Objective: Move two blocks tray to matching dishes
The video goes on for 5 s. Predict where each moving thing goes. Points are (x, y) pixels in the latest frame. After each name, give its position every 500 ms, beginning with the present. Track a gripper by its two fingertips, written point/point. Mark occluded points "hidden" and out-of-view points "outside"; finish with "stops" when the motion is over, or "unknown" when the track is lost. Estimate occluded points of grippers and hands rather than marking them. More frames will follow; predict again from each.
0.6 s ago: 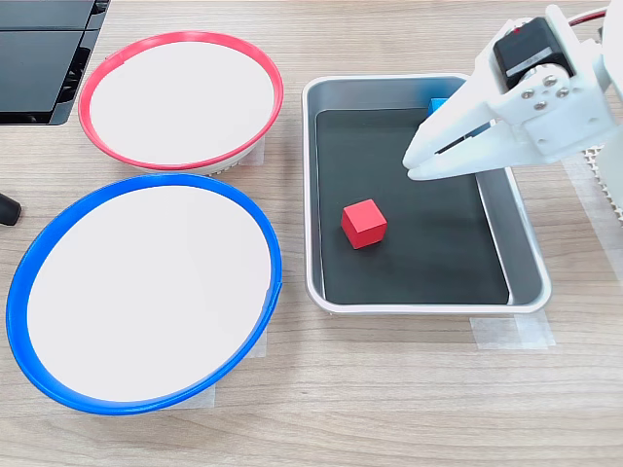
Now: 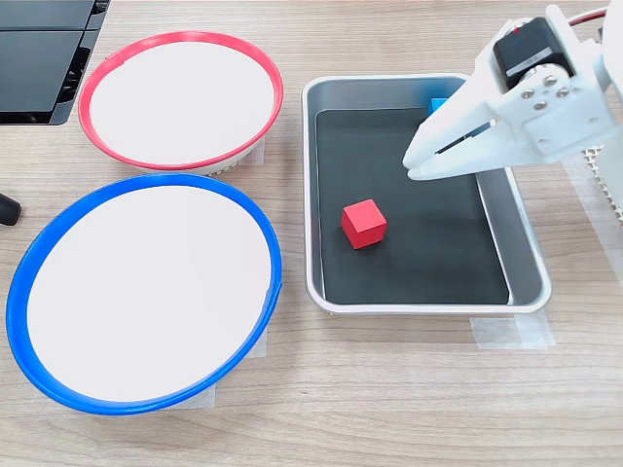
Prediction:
red cube: (364, 224) (367, 223) (370, 223) (319, 199) (233, 160) (164, 128) stops
blue cube: (444, 118) hidden hidden hidden hidden (444, 118) (444, 118) (444, 118) (413, 114) (284, 177) (160, 288)
gripper: (419, 152)/(419, 152) (429, 140)/(429, 140) (387, 195)/(344, 212) (363, 197)/(350, 203) (236, 89)/(221, 90) (300, 51)/(297, 52) (455, 99)/(452, 120) (432, 80)/(435, 113) (443, 102)/(444, 117) (273, 148)/(262, 153) (168, 280)/(110, 304)

